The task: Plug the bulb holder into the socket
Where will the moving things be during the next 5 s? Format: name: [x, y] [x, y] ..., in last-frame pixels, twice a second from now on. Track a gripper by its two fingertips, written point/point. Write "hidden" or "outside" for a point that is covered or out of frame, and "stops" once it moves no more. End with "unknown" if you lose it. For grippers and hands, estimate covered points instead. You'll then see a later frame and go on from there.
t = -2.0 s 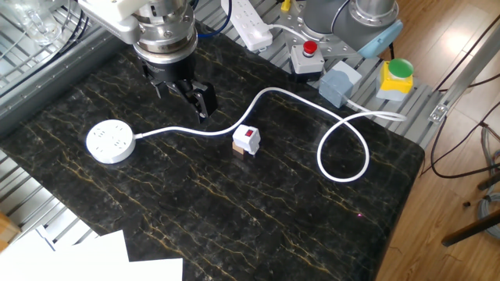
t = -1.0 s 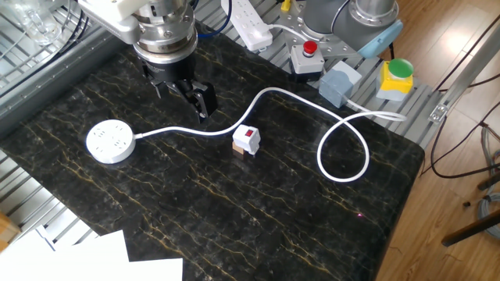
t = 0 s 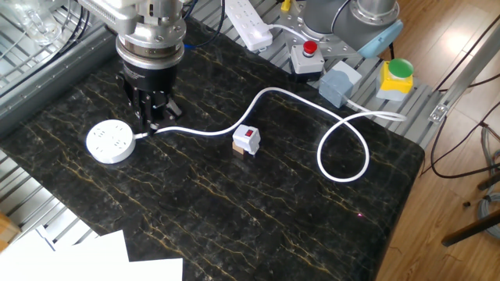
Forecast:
black two-finger gripper: [145, 132]/[149, 136] [142, 135]/[146, 138] [157, 121]/[161, 124] [169, 105]/[173, 108] [166, 99]/[169, 102] [162, 98]/[166, 100] [158, 97]/[162, 99] [153, 96]/[158, 99] [160, 95]/[164, 98] [169, 95]/[173, 97] [172, 94]/[177, 97]

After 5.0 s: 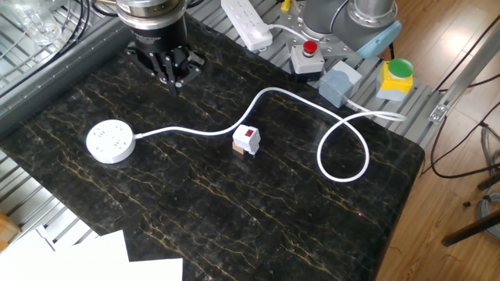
black two-finger gripper: [172, 94]/[177, 97] [185, 111]/[189, 113] [202, 136]/[206, 138] [194, 129]/[198, 131] [180, 108]/[185, 111] [182, 104]/[186, 107] [198, 119]/[203, 122] [206, 141]/[210, 143] [190, 146]/[194, 147] [180, 147]/[184, 148] [187, 146]/[192, 148]

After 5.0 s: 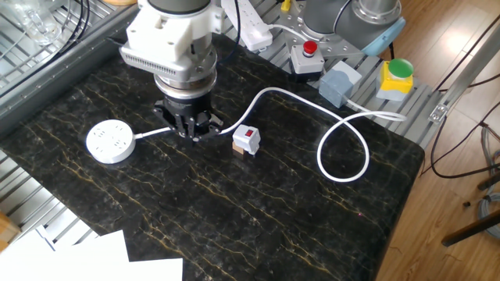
black two-finger gripper: [187, 146]/[192, 148] [187, 145]/[192, 148] [186, 144]/[191, 146] [184, 143]/[201, 146] [184, 143]/[201, 147] [189, 144]/[194, 145] [190, 146]/[194, 147] [178, 156]/[183, 158] [160, 171]/[165, 173] [161, 168]/[165, 169] [175, 152]/[180, 154]

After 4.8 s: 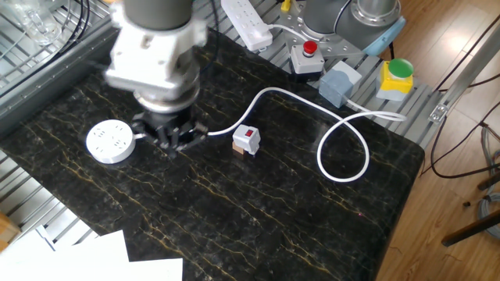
black two-finger gripper: [170, 157]/[174, 158] [183, 145]/[188, 147] [191, 137]/[195, 137] [197, 139]/[202, 139] [213, 137]/[217, 136] [227, 136]/[232, 135] [229, 135]/[233, 133] [226, 136]/[230, 134] [225, 140]/[229, 138] [230, 143]/[234, 141] [233, 153]/[237, 151]

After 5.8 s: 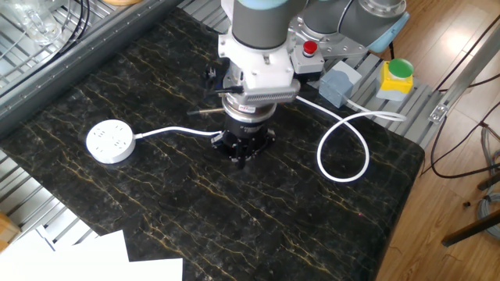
black two-finger gripper: [238, 169]/[243, 168] [234, 172]/[239, 172] [234, 162]/[238, 162] [228, 137]/[233, 136] [227, 123]/[231, 122] [232, 120]/[235, 118] [237, 121]/[240, 119] [240, 123]/[243, 120] [239, 127]/[254, 114] [238, 131]/[259, 112] [239, 135]/[258, 117]

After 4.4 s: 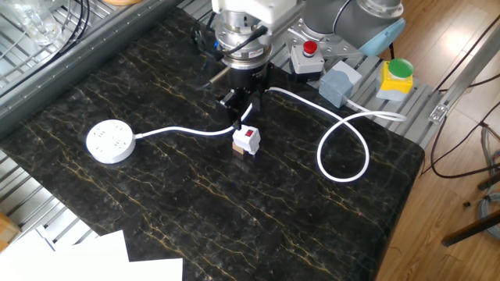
black two-finger gripper: [238, 130]/[259, 111] [239, 134]/[259, 116] [241, 140]/[258, 121] [242, 144]/[257, 124] [244, 145]/[256, 126] [246, 145]/[255, 130] [246, 145]/[253, 134] stops

